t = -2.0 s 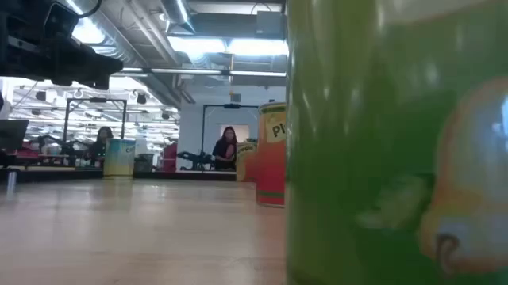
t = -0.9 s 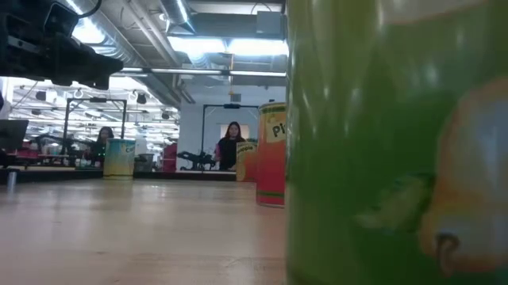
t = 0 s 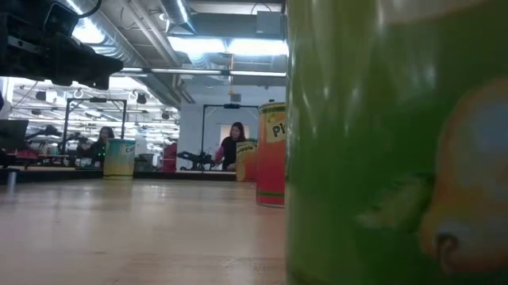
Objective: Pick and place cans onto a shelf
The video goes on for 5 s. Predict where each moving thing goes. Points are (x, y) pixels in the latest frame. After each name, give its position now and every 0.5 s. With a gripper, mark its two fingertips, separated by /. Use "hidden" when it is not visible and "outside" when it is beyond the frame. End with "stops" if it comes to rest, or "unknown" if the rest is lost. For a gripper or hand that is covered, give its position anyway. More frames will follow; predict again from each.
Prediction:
robot's left gripper: (121, 67)/(121, 67) (121, 67)/(121, 67) (134, 50)/(134, 50) (134, 21)/(134, 21) outside outside stops
robot's right gripper: (385, 92)/(384, 93) (382, 78)/(382, 78) (397, 45)/(397, 45) (398, 29)/(398, 29) (421, 26)/(421, 26) (441, 23)/(436, 34) (468, 40)/(457, 51) (501, 103)/(485, 111) outside/(500, 139) (494, 137)/(480, 141) (483, 137)/(468, 140)

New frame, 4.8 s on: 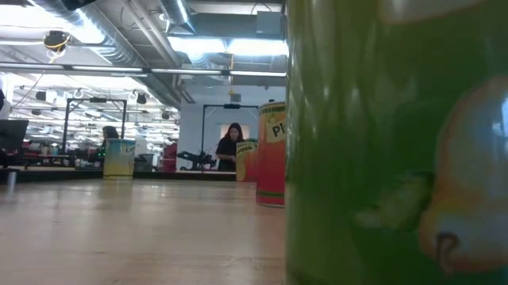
robot's right gripper: (478, 136)/(465, 140) (478, 142)/(464, 145) (479, 144)/(468, 147) (480, 145)/(472, 146) (483, 144)/(475, 146) (476, 134)/(469, 137) (481, 132)/(479, 133) (473, 133)/(471, 134) (487, 129)/(474, 134) (494, 134)/(479, 138) (496, 133)/(480, 138)

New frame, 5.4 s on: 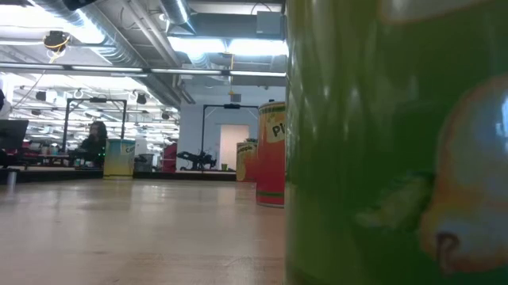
robot's right gripper: (498, 140)/(484, 144) (481, 142)/(481, 142) (479, 140)/(479, 140) (471, 124)/(471, 124) (465, 95)/(465, 95) (434, 51)/(434, 51) (404, 52)/(404, 52) (394, 77)/(394, 77) (387, 88)/(387, 88) (384, 83)/(387, 84) (372, 51)/(372, 52)

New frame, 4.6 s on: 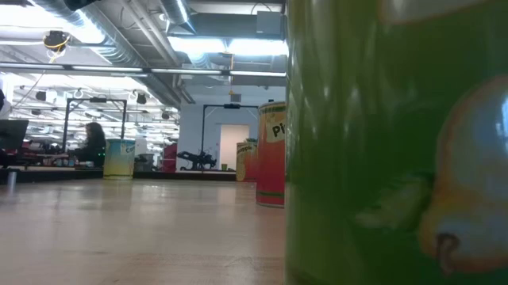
robot's right gripper: (380, 77)/(383, 77) (374, 49)/(374, 49) (375, 78)/(375, 78) (378, 92)/(378, 92) (386, 92)/(386, 92) (366, 95)/(366, 95) (374, 100)/(374, 100) (381, 99)/(381, 99) (379, 97)/(379, 97) (403, 99)/(403, 99) (401, 99)/(401, 99)

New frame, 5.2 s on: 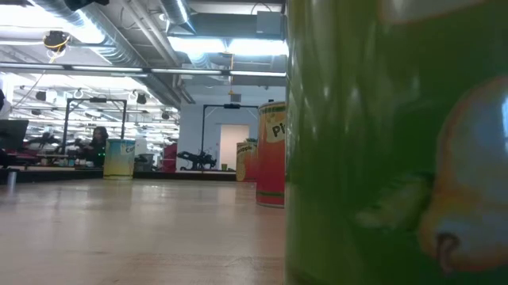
robot's left gripper: (109, 3)/(109, 3) (109, 3)/(109, 3) (109, 3)/(109, 3) (106, 0)/(106, 0) outside outside outside outside stops
robot's right gripper: (397, 99)/(397, 99) (398, 100)/(398, 100) (397, 50)/(397, 50) outside outside outside outside outside outside outside outside

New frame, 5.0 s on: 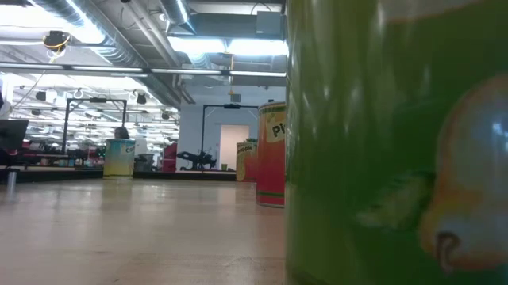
robot's right gripper: outside outside outside outside outside (470, 112)/(470, 112) (447, 119)/(447, 119) (446, 118)/(445, 119) (440, 112)/(437, 113) (392, 65)/(391, 67) outside

